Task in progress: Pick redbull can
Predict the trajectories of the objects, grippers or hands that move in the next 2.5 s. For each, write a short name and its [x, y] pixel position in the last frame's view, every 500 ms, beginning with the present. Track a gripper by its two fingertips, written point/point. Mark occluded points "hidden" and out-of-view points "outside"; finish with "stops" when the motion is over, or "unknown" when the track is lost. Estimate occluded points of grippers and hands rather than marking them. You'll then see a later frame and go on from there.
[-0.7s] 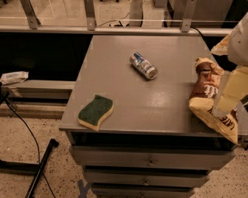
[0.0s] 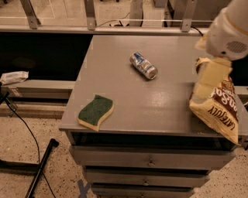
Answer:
robot gripper: [198, 101]/[196, 47] [166, 80]/[171, 40] [134, 68]/[145, 36] [131, 69]/[144, 44] [129, 69]/[143, 52] [127, 70]/[142, 57]

